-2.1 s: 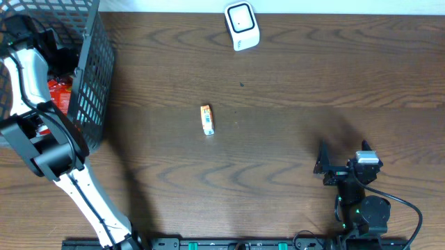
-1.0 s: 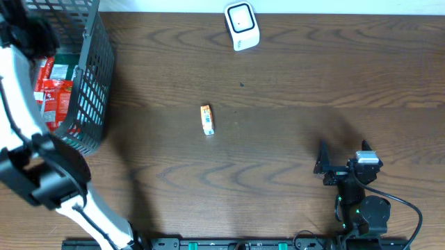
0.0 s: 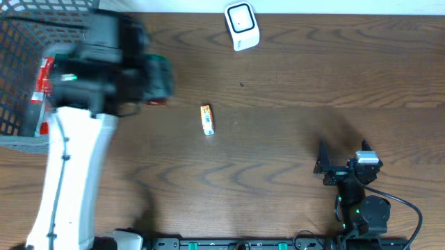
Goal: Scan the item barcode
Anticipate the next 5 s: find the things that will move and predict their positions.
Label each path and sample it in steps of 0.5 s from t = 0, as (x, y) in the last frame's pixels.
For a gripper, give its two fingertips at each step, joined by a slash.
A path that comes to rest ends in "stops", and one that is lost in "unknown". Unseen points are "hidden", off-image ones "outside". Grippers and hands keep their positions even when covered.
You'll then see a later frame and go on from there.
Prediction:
green-lidded jar: (157, 80) hidden hidden hidden hidden (236, 133) stops
robot's left gripper: (143, 83)/(171, 81) (222, 118)/(245, 121) (224, 134)/(245, 135) (220, 133)/(248, 134) (223, 120)/(253, 122) (181, 103)/(216, 104) (96, 110)/(133, 97) stops

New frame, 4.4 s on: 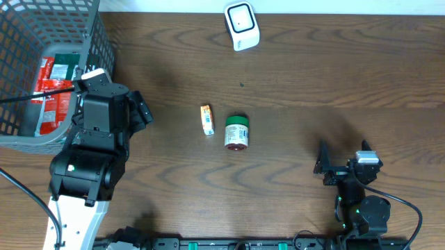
robot's left gripper: (95, 109)/(133, 98) (95, 109)/(133, 98) (95, 109)/(133, 98) (95, 104)/(133, 92) (5, 96)/(48, 68) outside/(36, 56) (0, 78)/(39, 54) (19, 75)/(50, 64) (49, 86)/(73, 76) (67, 95)/(86, 87) (77, 98)/(95, 92)

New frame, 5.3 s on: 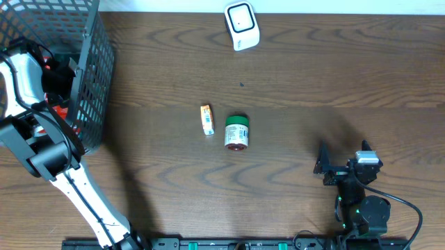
light teal wipes packet: hidden hidden (15, 42) (78, 40) (177, 52) (226, 63) (241, 66) (251, 70) (256, 71) (258, 72) (264, 76)
robot's left gripper: (85, 103)/(94, 99) (85, 98)/(86, 98) (2, 61)/(4, 60) (70, 36)/(72, 36) (185, 56)/(186, 56) (222, 60)/(224, 60) (237, 63)/(239, 63) (251, 68)/(253, 68) (253, 69)/(255, 69) (255, 69)/(257, 69) (229, 53)/(250, 56)
robot's right gripper: (323, 142)/(360, 142) (323, 142)/(360, 142) (323, 142)/(360, 142) (323, 142)/(360, 142) (323, 142)/(360, 142) (317, 140)/(354, 129) (295, 100)/(316, 87) (267, 91)/(274, 83) (264, 82)/(272, 74) (261, 80)/(263, 78) (264, 84)/(265, 84)

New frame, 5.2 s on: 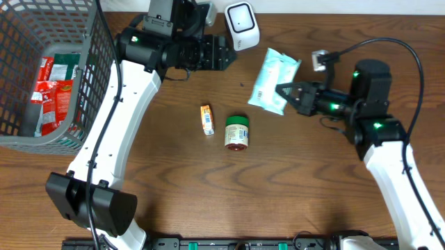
light teal wipes packet: (274, 81) (276, 100) (275, 119) stops
robot's left gripper: (210, 54)/(233, 56) (192, 66)/(216, 69) (190, 67)/(214, 71) (189, 67)/(214, 71) (189, 68)/(213, 73) (189, 69)/(213, 73) (189, 69)/(213, 73) (189, 69)/(213, 73) (188, 69)/(214, 73) (192, 71)/(208, 74) (192, 71)/(202, 73)
robot's right gripper: (280, 88)/(280, 88) (280, 105)/(280, 105) (278, 122)/(281, 123) (287, 108)/(298, 111) (277, 124)/(283, 124) (270, 129)/(281, 126) (271, 96)/(285, 93) (271, 117)/(283, 114) (265, 114)/(287, 110) (284, 112)/(293, 111) (289, 122)/(293, 122)

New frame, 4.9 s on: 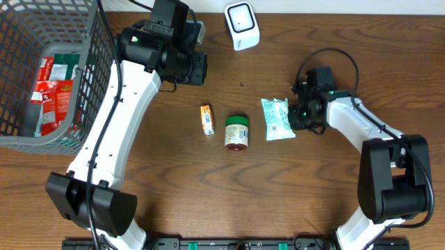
light teal wipes packet: (278, 119) (266, 113) stops
red snack bag: (58, 107) (58, 107) (58, 107) (58, 107) (58, 107) (58, 107) (58, 107) (59, 106) (59, 103) (64, 83) (70, 58)
robot's left gripper: (192, 71)/(202, 73) (190, 71)/(201, 73) (187, 70)/(199, 72) (185, 69)/(197, 72) (118, 36)/(145, 34) outside/(25, 53) (25, 115)/(53, 98) (40, 116)/(67, 102) (60, 112)/(65, 109) (45, 94)/(47, 93) (19, 57)/(21, 55)
robot's right gripper: (291, 122)/(295, 121) (278, 121)/(284, 121) (275, 113)/(286, 112) (279, 113)/(293, 111) (279, 103)/(309, 100) (279, 104)/(309, 101) (279, 104)/(309, 101) (279, 108)/(309, 105) (279, 107)/(309, 104) (275, 104)/(305, 101) (273, 88)/(293, 87)

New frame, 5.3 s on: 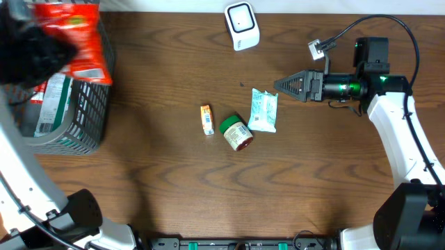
red snack bag: (74, 43) (127, 55) (180, 66) (234, 78) (241, 73) (271, 82) (306, 99) (303, 106) (305, 113) stops
robot's left gripper: (81, 53)/(83, 51) (175, 66)/(177, 66) (214, 79)/(216, 79) (226, 84)/(228, 84) (201, 80)/(226, 82) (184, 76)/(210, 79) (181, 77)/(208, 79) (181, 78)/(207, 80) (181, 78)/(208, 80) (180, 78)/(207, 80) (171, 76)/(199, 79)
robot's right gripper: (276, 85)/(283, 84) (259, 90)/(260, 84) (241, 86)/(245, 80) (233, 76)/(236, 72) (241, 67)/(241, 67) (275, 83)/(275, 83) (313, 95)/(313, 95) (303, 104)/(303, 104) (309, 109)/(324, 112) (315, 96)/(319, 97) (301, 116)/(302, 116)

